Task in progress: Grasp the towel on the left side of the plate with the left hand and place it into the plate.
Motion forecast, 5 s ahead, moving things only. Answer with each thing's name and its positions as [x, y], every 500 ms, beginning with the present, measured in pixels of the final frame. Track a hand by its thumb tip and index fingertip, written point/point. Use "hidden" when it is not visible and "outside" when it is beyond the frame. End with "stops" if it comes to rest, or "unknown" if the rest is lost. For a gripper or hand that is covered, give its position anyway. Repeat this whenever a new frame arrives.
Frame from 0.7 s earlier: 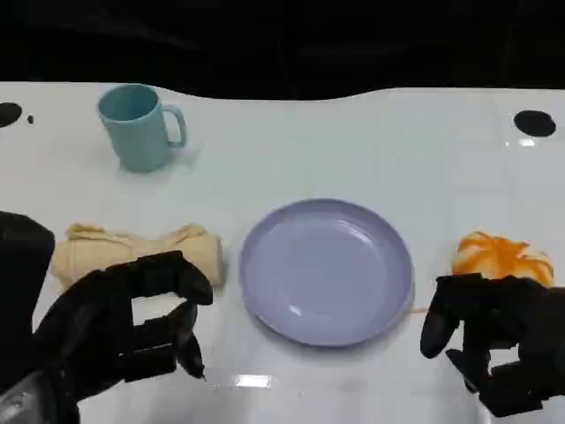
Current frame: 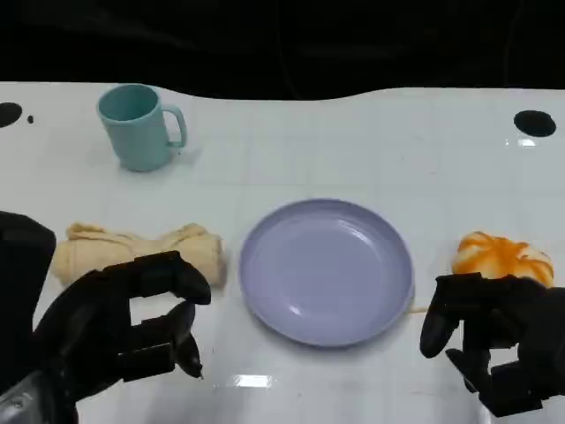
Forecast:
rolled beige towel: [137, 257] [137, 257] [137, 257] [137, 257] [137, 257] [133, 258] [139, 265] [144, 249] [199, 208] [263, 226] [314, 253]
left robot hand: [192, 303]/[207, 301] [188, 299]/[203, 298] [175, 279]/[204, 255] [152, 287]/[187, 209] [147, 289]/[183, 203] [154, 286]/[186, 221] [158, 288]/[194, 238] [162, 273]/[192, 226] [211, 246]/[250, 189] [267, 262]/[314, 208] [313, 283]/[363, 230]
right robot hand: [448, 351]/[428, 355] [447, 350]/[427, 354] [439, 345]/[419, 349] [436, 340]/[415, 344] [435, 341]/[413, 345] [433, 344]/[413, 349] [432, 345]/[412, 351] [434, 347]/[414, 352] [434, 348]/[416, 353] [436, 350]/[417, 355] [437, 352]/[418, 356]

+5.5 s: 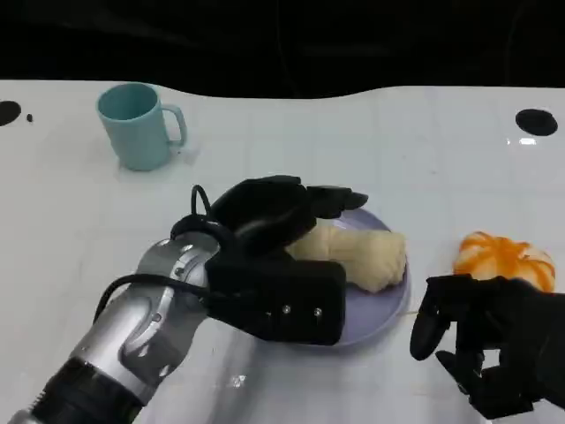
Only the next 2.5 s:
left robot hand: [313, 278]/[366, 199] [268, 268]/[315, 213] [223, 268]/[248, 247] [195, 280]/[206, 280] [191, 309]/[200, 308] [191, 311]/[201, 310]
right robot hand: [438, 352]/[418, 357] [437, 352]/[418, 356] [437, 350]/[418, 355] [440, 350]/[421, 356] [448, 353]/[429, 359] [448, 353]/[430, 359]

